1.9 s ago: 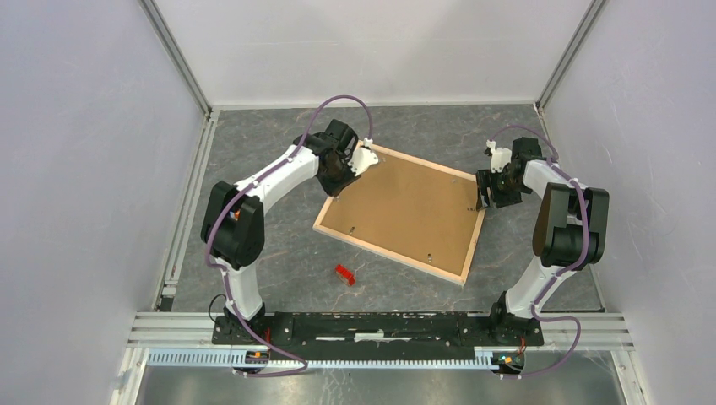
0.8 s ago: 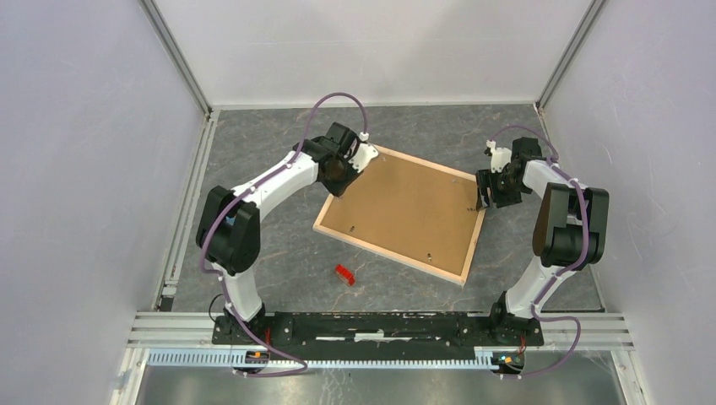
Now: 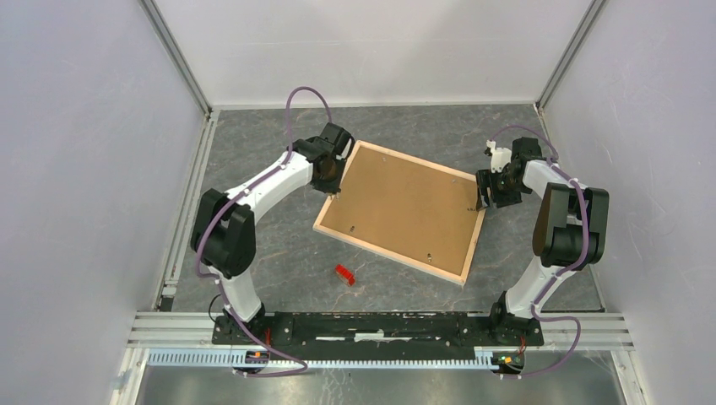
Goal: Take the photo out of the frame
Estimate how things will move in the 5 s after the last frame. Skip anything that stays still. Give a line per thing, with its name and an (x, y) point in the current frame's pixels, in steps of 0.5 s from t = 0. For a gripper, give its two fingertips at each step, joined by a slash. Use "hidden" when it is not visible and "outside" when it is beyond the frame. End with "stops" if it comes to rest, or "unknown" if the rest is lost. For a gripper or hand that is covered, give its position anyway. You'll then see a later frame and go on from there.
robot's left gripper: (328, 191)/(332, 192) (329, 191)/(334, 192) (332, 189)/(336, 190) (336, 189)/(340, 190) (349, 193)/(353, 195) (336, 184)/(341, 186) (335, 188)/(339, 190) (336, 190)/(340, 192) (337, 191)/(341, 193) (338, 192)/(341, 196) (350, 201)/(351, 205)

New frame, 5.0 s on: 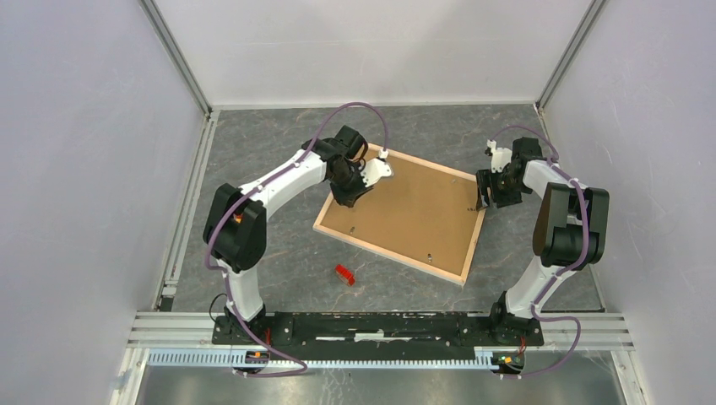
orange-handled screwdriver: hidden hidden (380, 183) (378, 178) (374, 159) (367, 156) (319, 173) (283, 191) (265, 201) stops
robot's left gripper: (351, 203)/(352, 206) (364, 186)/(366, 189) (374, 180)/(376, 181) (377, 178)/(379, 178) (366, 150)/(378, 144) (373, 138)/(375, 137) (326, 164)/(330, 164) (283, 190)/(287, 191) (267, 196)/(272, 198) (270, 181)/(295, 189) (353, 199)/(356, 228)
robot's right gripper: (478, 208)/(497, 205) (468, 192)/(487, 184) (402, 200)/(406, 179) (384, 192)/(384, 192) (373, 172)/(373, 172) (369, 169)/(369, 169) (389, 157)/(410, 135) (434, 164)/(460, 146) (446, 172)/(473, 158) (455, 173)/(482, 161) (470, 183)/(495, 177)

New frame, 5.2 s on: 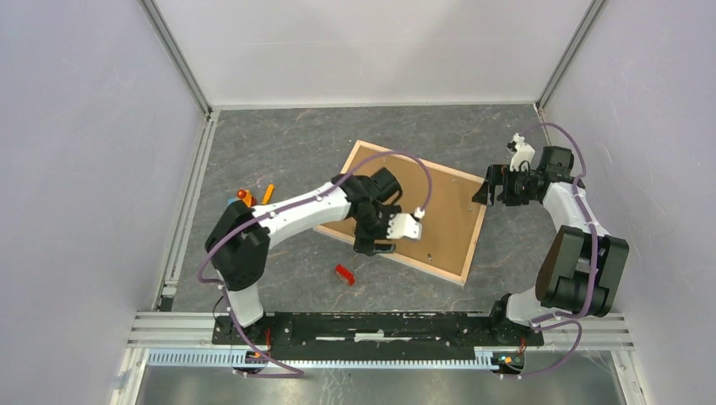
wooden picture frame: (406, 208) (406, 208) (406, 208) (409, 201) (409, 196) (409, 192) (408, 193) (407, 194) (407, 192) (397, 173) (387, 150)
brown backing board: (406, 208) (406, 208) (406, 208) (409, 201) (409, 196) (409, 192) (408, 193) (407, 193) (407, 189) hidden hidden
robot's left gripper: (376, 230)/(371, 254) (381, 244)/(377, 258) (381, 249)/(379, 253) (385, 241)/(385, 241) (386, 236)/(386, 236) (388, 213)/(387, 231) (393, 217)/(389, 246) (399, 208)/(398, 233) (407, 214)/(405, 221) (406, 179)/(406, 186) (398, 136)/(401, 144)
robot's right gripper: (473, 198)/(496, 197) (474, 209)/(495, 211) (477, 213)/(497, 219) (471, 222)/(488, 232) (459, 230)/(465, 241) (454, 234)/(455, 238) (454, 234)/(454, 239) (453, 238)/(453, 243) (453, 233)/(453, 243) (479, 182)/(486, 198) (491, 171)/(500, 187)

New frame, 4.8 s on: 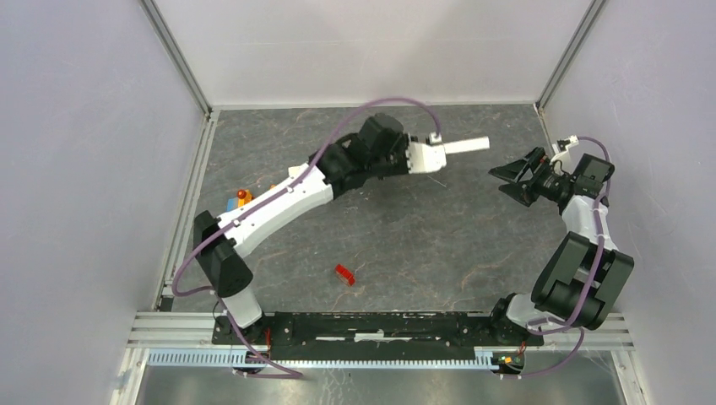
wooden picture frame: (388, 158) (384, 132) (375, 112) (370, 99) (380, 163) (384, 170) (388, 191) (388, 195) (386, 193) (389, 188) (407, 182)
printed photo: hidden (384, 134) (375, 114) (370, 99) (380, 163) (384, 170) (388, 191) (388, 195) (386, 193) (389, 188) (407, 182)
robot's left gripper: (400, 150)/(401, 159) (393, 124)/(397, 131) (389, 106)/(395, 111) (365, 76)/(372, 76) (347, 138)/(352, 134) (344, 152)/(348, 148) (337, 188)/(353, 172) (309, 185)/(335, 181) (309, 203)/(318, 215) (333, 215)/(338, 227) (361, 217)/(365, 233)
robot's right gripper: (491, 171)/(500, 186) (490, 175)/(500, 189) (488, 183)/(500, 195) (485, 189)/(498, 201) (476, 198)/(491, 210) (469, 221)/(485, 233) (468, 229)/(487, 241) (458, 235)/(475, 246) (441, 235)/(455, 244) (450, 212)/(465, 221) (476, 212)/(496, 220)

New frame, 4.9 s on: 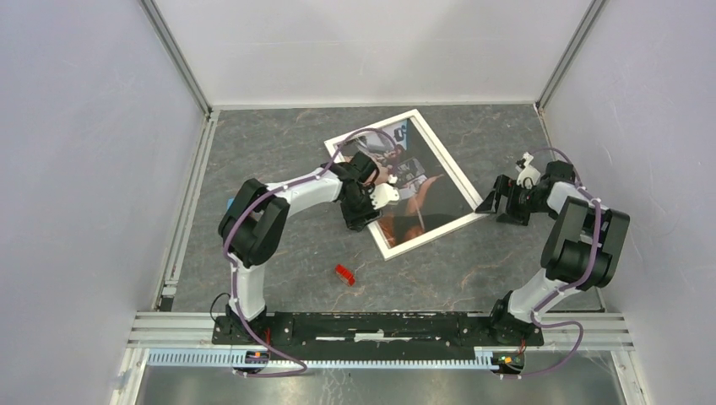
wooden picture frame: (405, 182) (418, 180) (415, 181) (411, 182) (403, 186) (393, 195) (389, 197) stops
printed photo: (405, 182) (418, 180) (415, 181) (411, 182) (403, 186) (393, 195) (389, 197) stops
robot's left gripper: (358, 216)/(362, 231) (390, 193)/(394, 214) (334, 129)/(354, 137) (340, 146)/(358, 151) (325, 185)/(333, 188) (314, 230)/(323, 235) (310, 213)/(327, 221) (303, 199)/(327, 204) (309, 203)/(325, 205) (316, 207)/(320, 207) (314, 203)/(319, 203)
robot's right gripper: (477, 210)/(497, 218) (472, 217)/(491, 226) (459, 213)/(479, 220) (458, 216)/(479, 220) (462, 196)/(481, 196) (444, 187)/(462, 182) (445, 192)/(465, 187) (453, 206)/(473, 202) (454, 211)/(464, 209) stops

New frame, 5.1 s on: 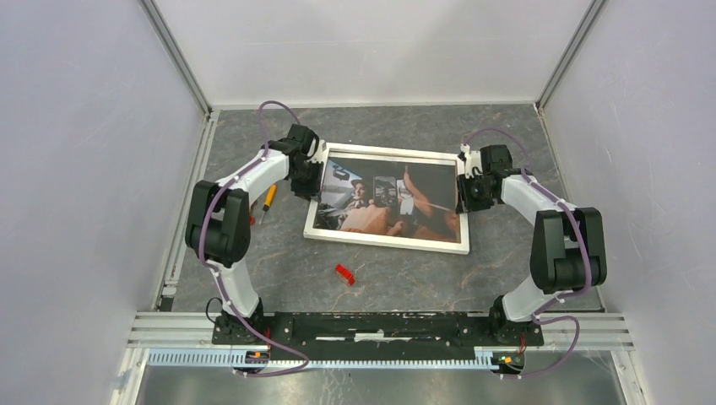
wooden picture frame: (388, 197) (391, 193) (391, 192) (389, 184) (390, 177) stops
robot's left gripper: (315, 200)/(320, 200) (318, 199)/(323, 199) (319, 200)/(323, 200) (319, 186)/(324, 187) (317, 179)/(330, 182) (332, 175)/(347, 196) (372, 207)/(374, 236) (379, 209)/(379, 238) (378, 208)/(378, 236) (383, 199)/(385, 222) (387, 200)/(388, 229)
robot's right gripper: (458, 211)/(465, 209) (458, 205)/(465, 203) (461, 199)/(468, 197) (458, 200)/(465, 197) (454, 191)/(468, 186) (458, 206)/(480, 197) (454, 230)/(472, 225) stops

